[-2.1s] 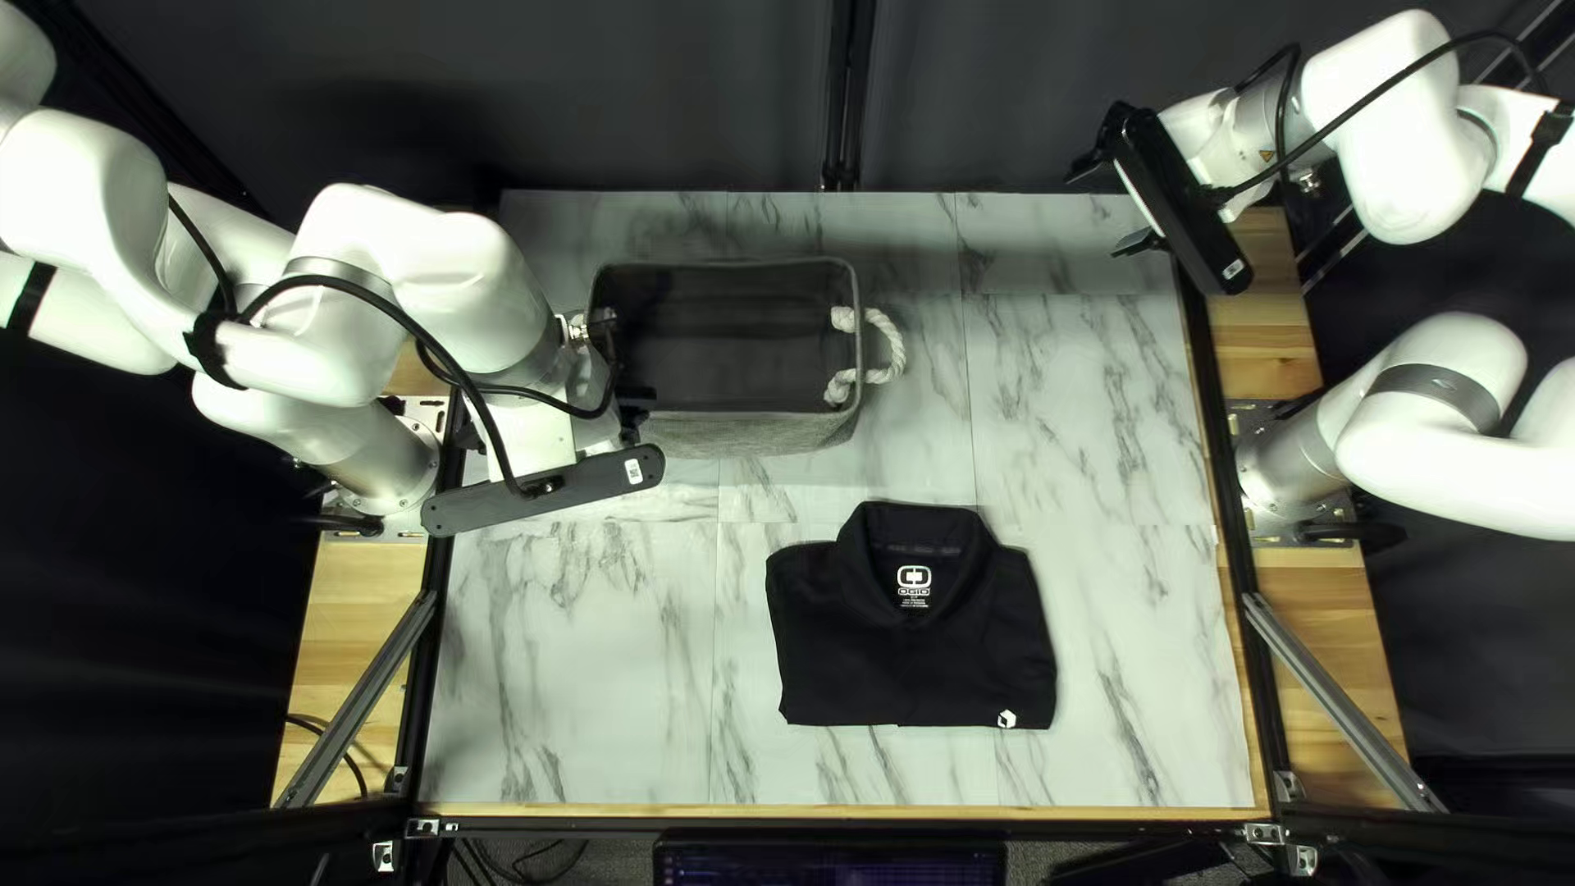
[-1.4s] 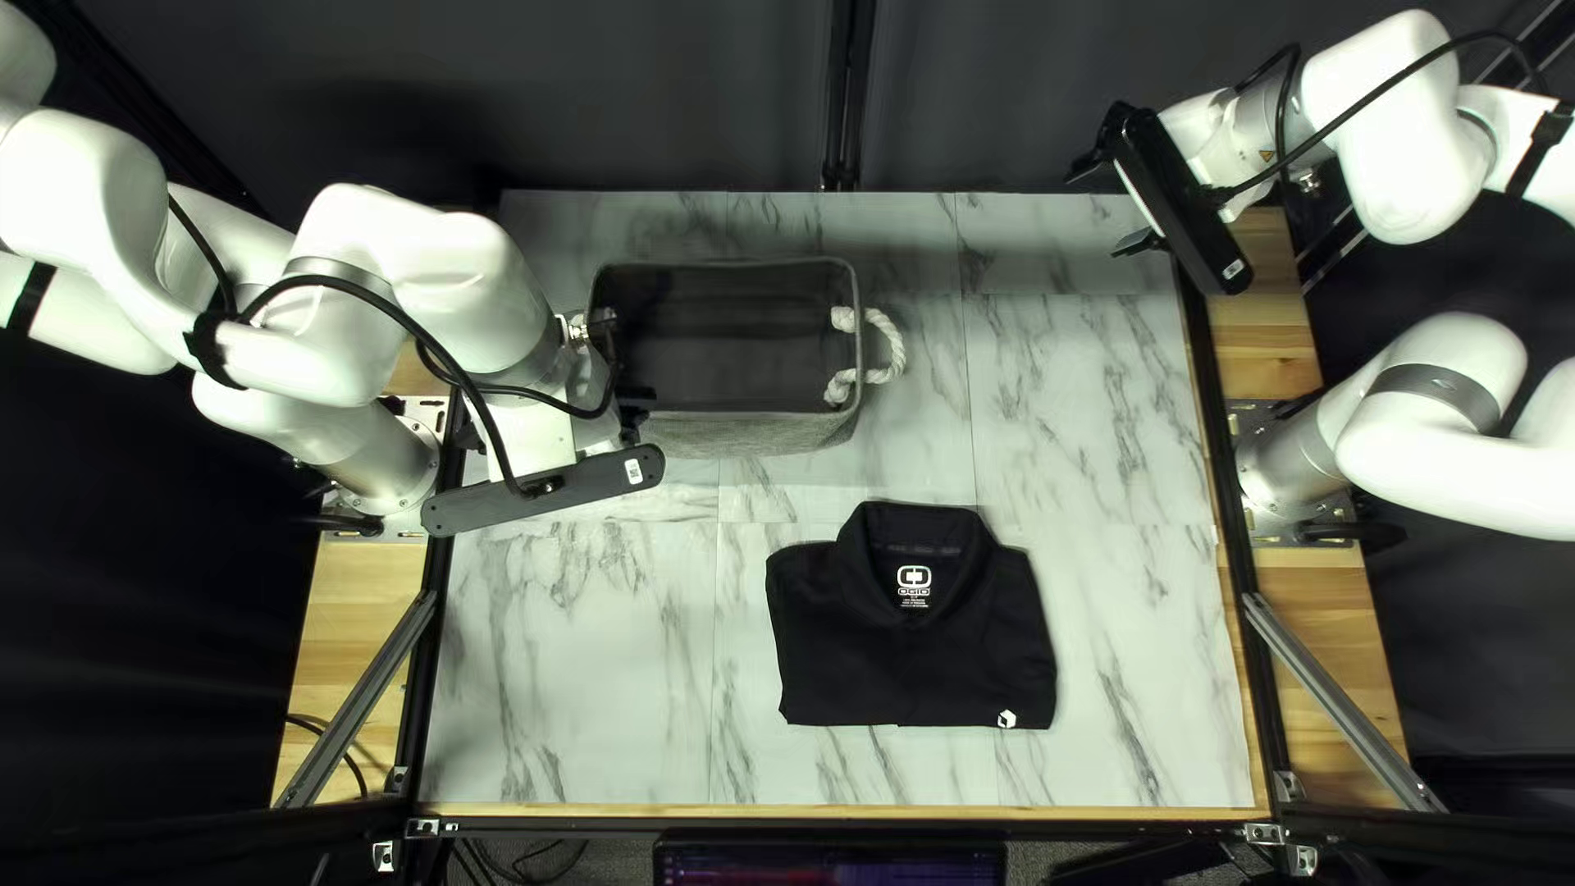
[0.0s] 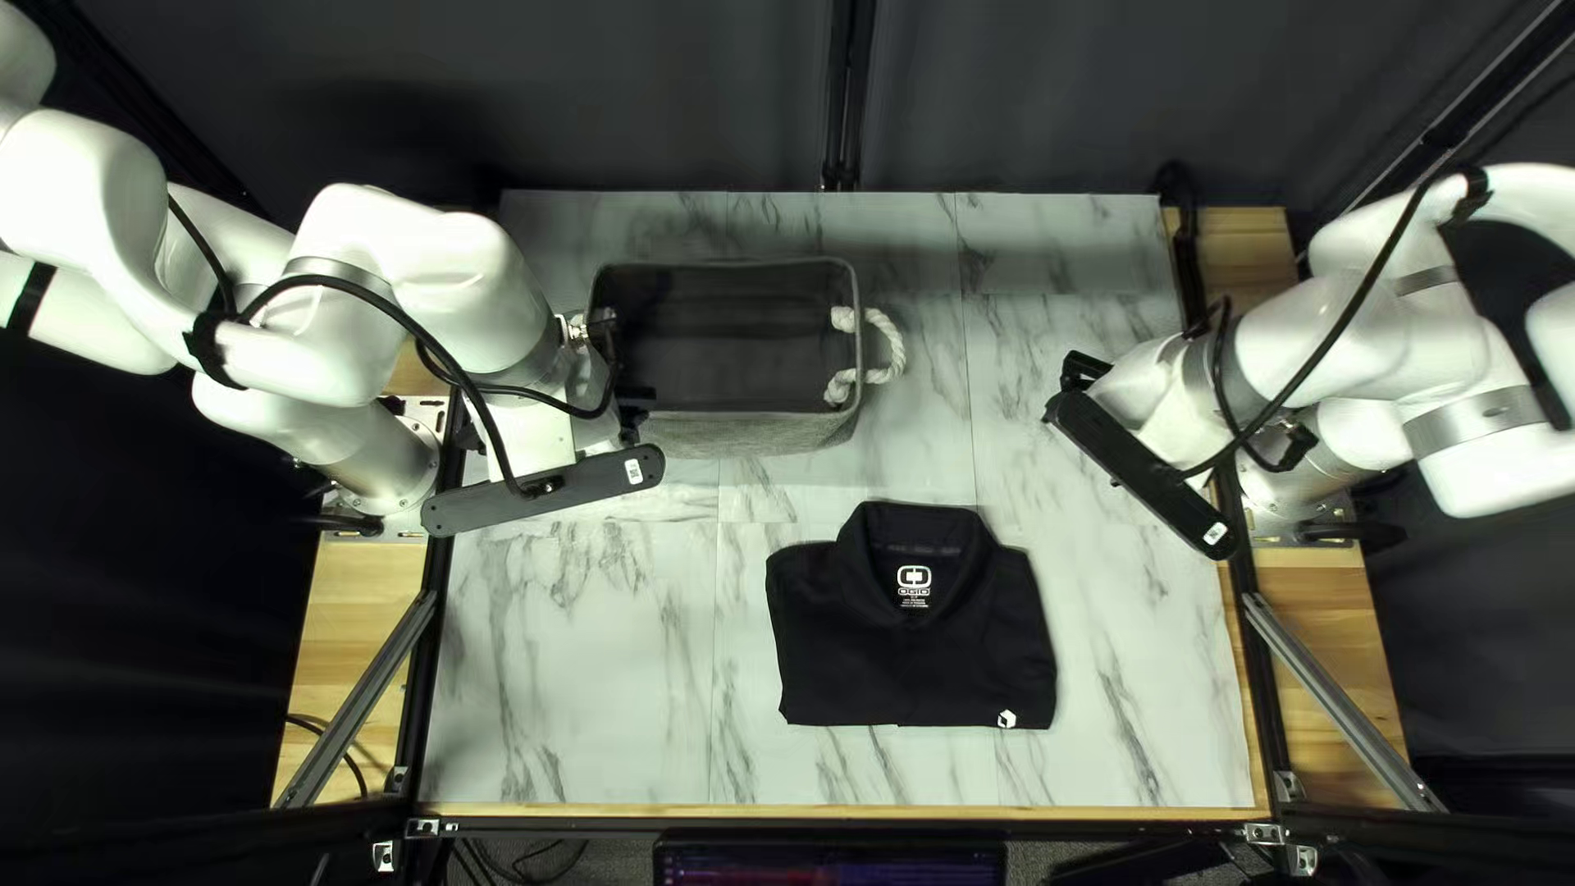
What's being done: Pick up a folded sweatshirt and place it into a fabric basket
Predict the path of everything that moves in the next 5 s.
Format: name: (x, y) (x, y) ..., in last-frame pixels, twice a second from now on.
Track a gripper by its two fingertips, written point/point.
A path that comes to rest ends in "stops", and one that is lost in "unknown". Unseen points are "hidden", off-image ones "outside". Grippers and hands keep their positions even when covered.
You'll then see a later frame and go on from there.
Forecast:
robot's left gripper: (623, 439)/(529, 462) (709, 505)/(621, 536) (749, 555)/(667, 592) (750, 558)/(669, 594) (768, 561)/(686, 587) (759, 564)/(673, 581) (756, 566)/(669, 580) stops
robot's right gripper: (1121, 471)/(1053, 411) (1102, 498)/(1045, 434) (1060, 545)/(1005, 483) (1060, 545)/(1001, 485) (1057, 565)/(995, 509) (1065, 570)/(994, 532) (1061, 571)/(986, 545) (1061, 566)/(987, 541) (1057, 562)/(983, 547) (1042, 562)/(970, 554) (1041, 562)/(969, 555)

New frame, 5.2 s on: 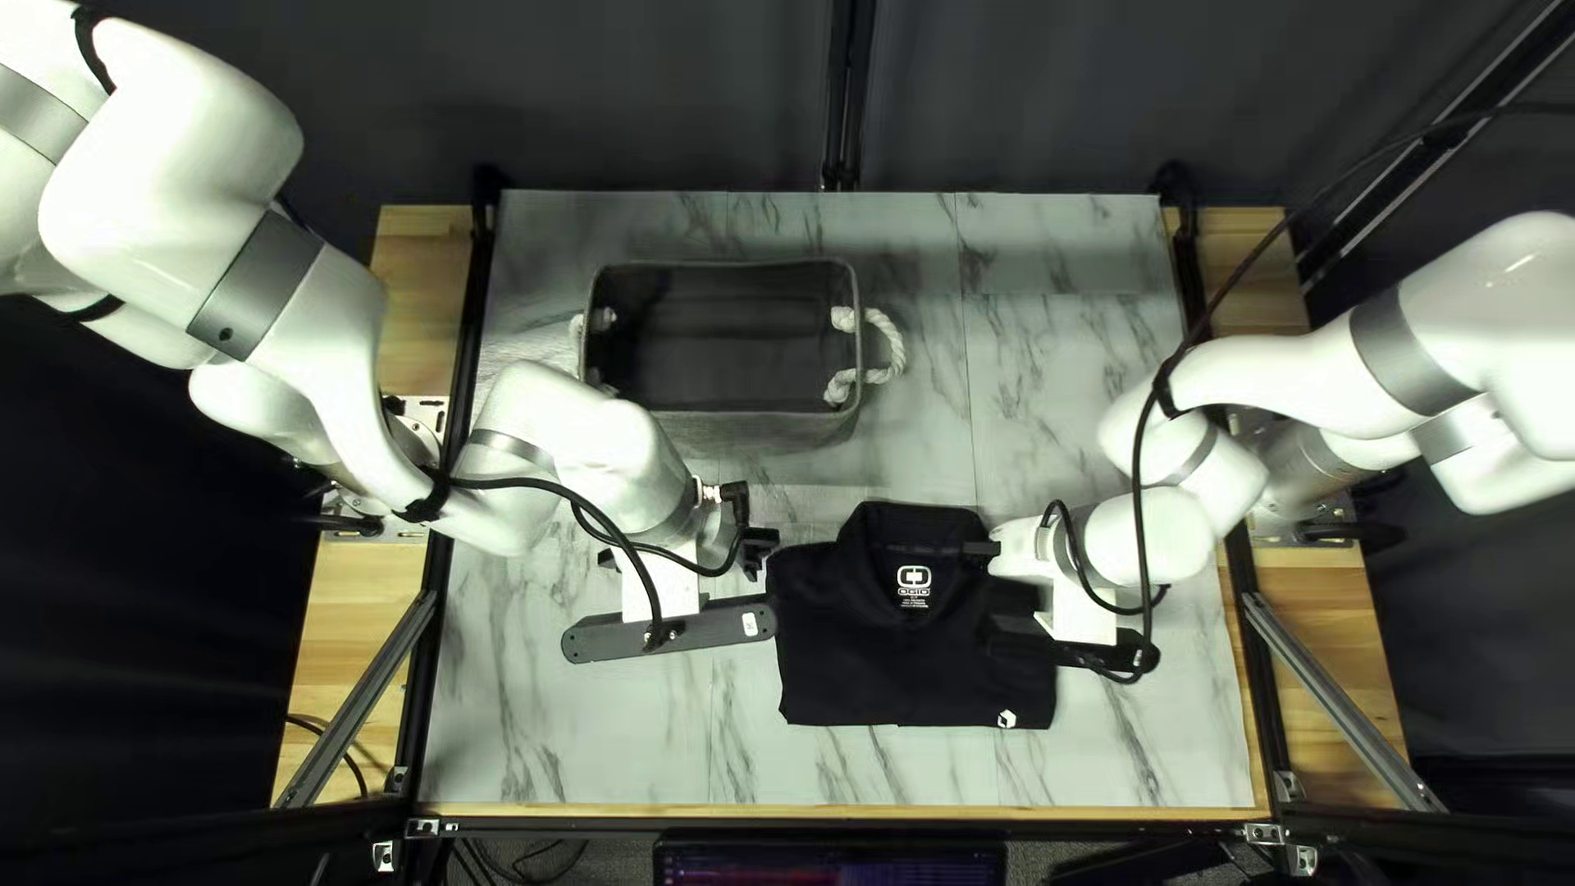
robot's left gripper: (746, 565)/(659, 577) (745, 563)/(658, 576) (744, 562)/(658, 575) (792, 559)/(709, 575) (818, 569)/(736, 581) (823, 575)/(742, 584) (831, 576)/(752, 585) (834, 576)/(757, 586) (833, 572)/(756, 582) (835, 572)/(758, 581) (796, 577)/(796, 577)
robot's right gripper: (1038, 564)/(966, 557) (995, 565)/(995, 565) stops

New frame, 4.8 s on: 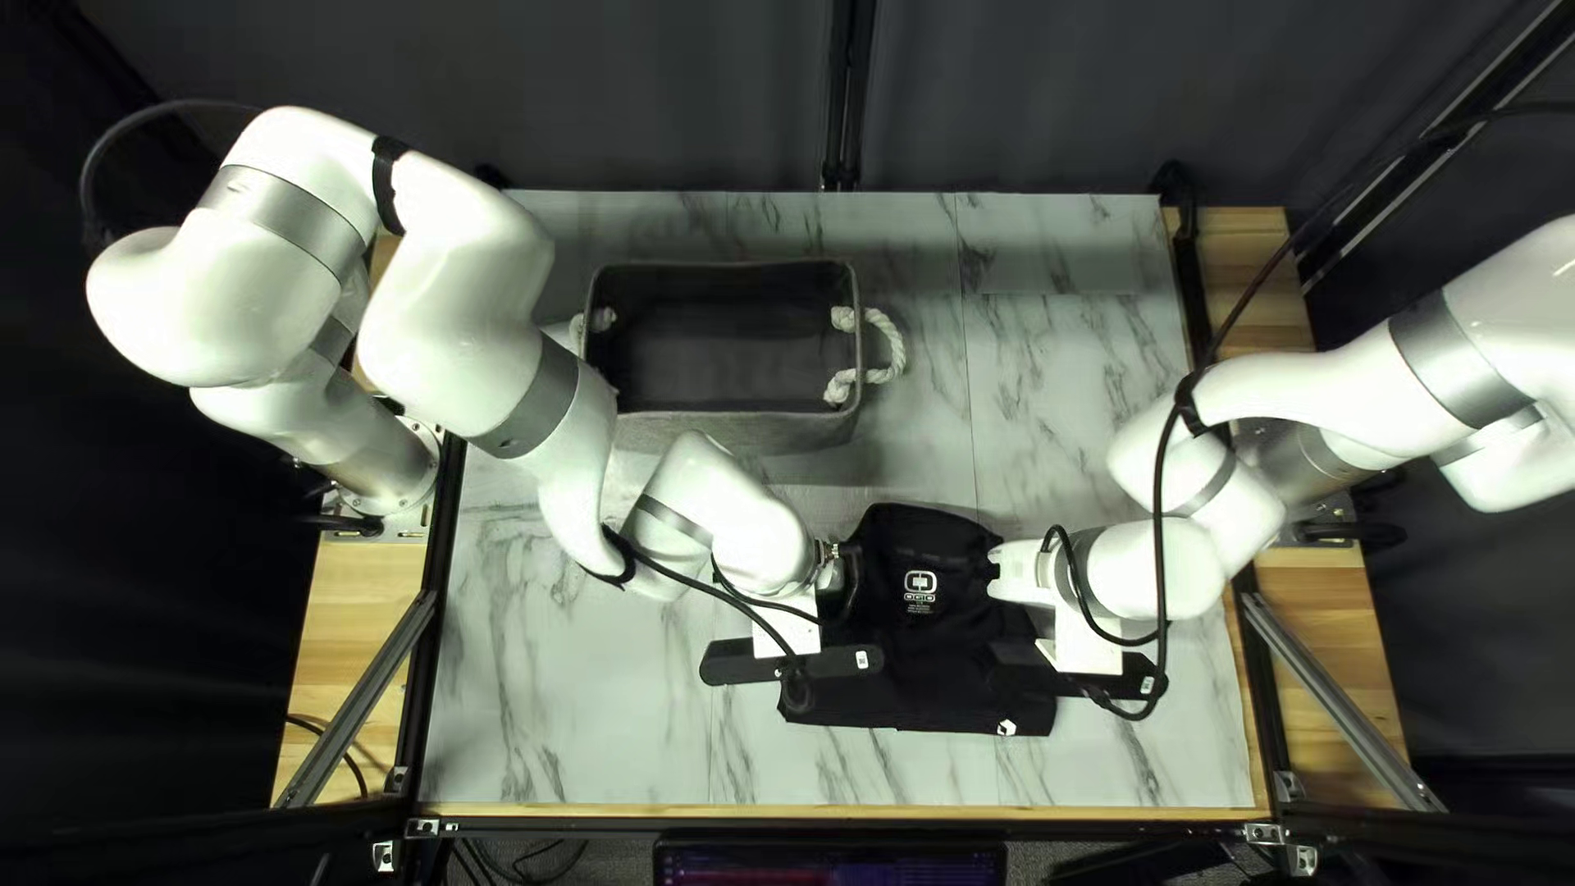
folded black polo shirt: (918, 628) (918, 627) (912, 623) (890, 581) (854, 506) (813, 417) (743, 317) (713, 304) (713, 319) (721, 330) (720, 330)
robot's left gripper: (832, 573)/(760, 581) (798, 578)/(798, 578) (787, 577)/(787, 577) (760, 566)/(760, 566) (733, 534)/(733, 534) (691, 433)/(691, 433) (639, 319)/(639, 319) (585, 294)/(585, 294) (606, 317)/(606, 317) (623, 315)/(623, 315) (640, 321)/(607, 327)
robot's right gripper: (997, 576)/(997, 576) (998, 576)/(998, 576) (1002, 572)/(1002, 572) (982, 544)/(982, 544) (960, 463)/(960, 463) (908, 363)/(908, 363) (841, 247)/(841, 247) (777, 227)/(777, 227) (800, 274)/(800, 274) (810, 281)/(810, 281) (803, 294)/(803, 294)

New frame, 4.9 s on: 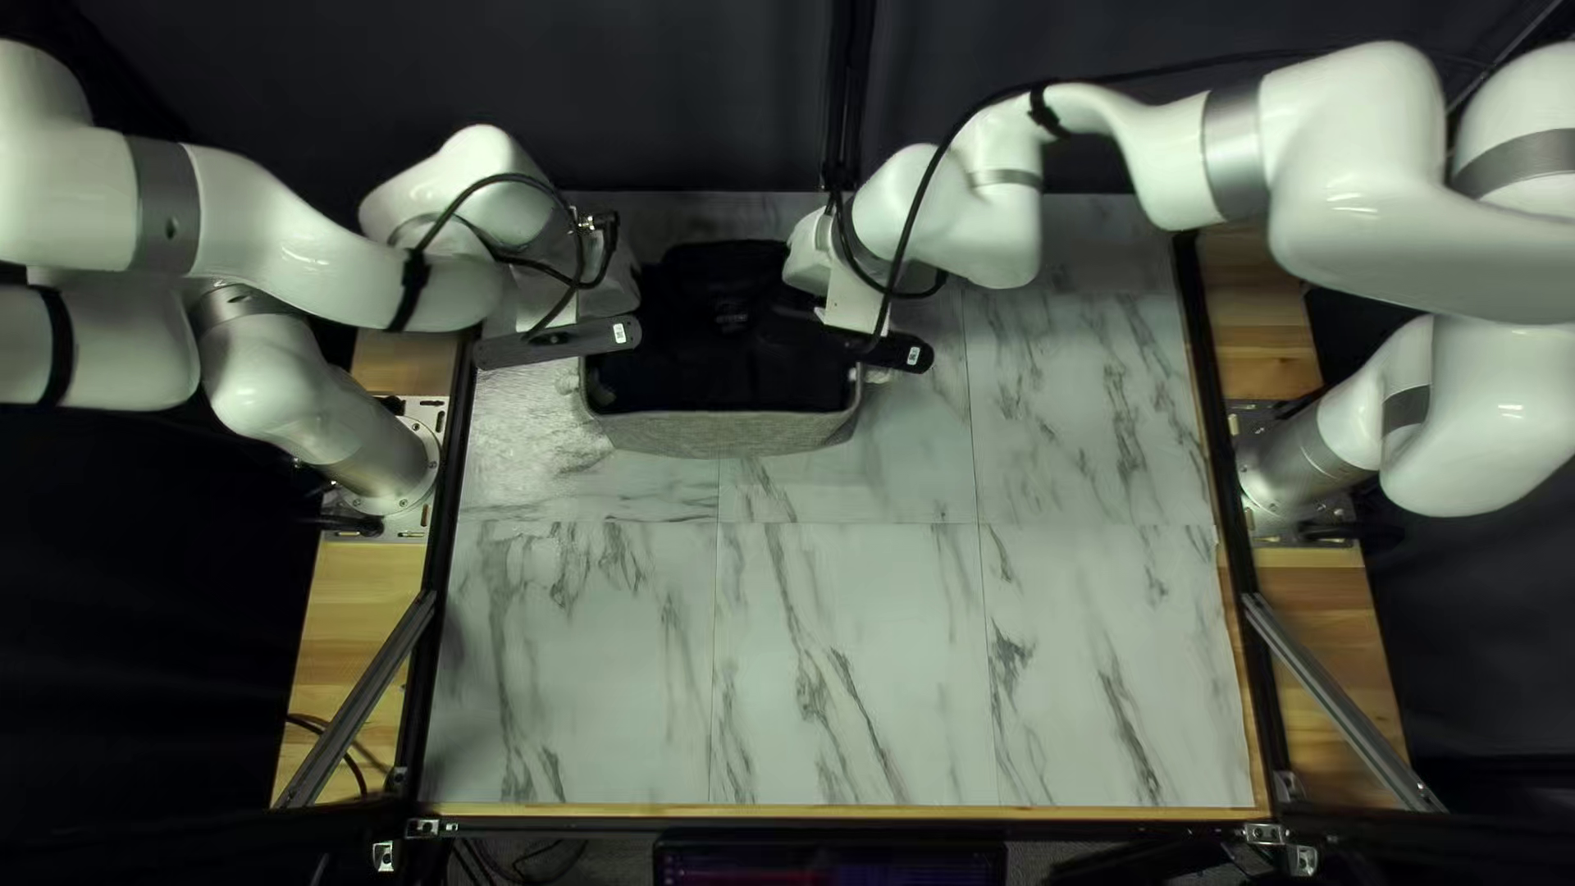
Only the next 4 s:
robot's left gripper: (624, 325)/(624, 325) (656, 312)/(584, 326) (631, 298)/(554, 311) (611, 362)/(530, 372) (626, 494)/(540, 502) (639, 591)/(549, 616) (636, 631)/(544, 657) stops
robot's right gripper: (806, 289)/(806, 289) (849, 309)/(776, 294) (886, 285)/(809, 268) (973, 276)/(899, 248) (1001, 268)/(936, 218) (1021, 265)/(962, 204) stops

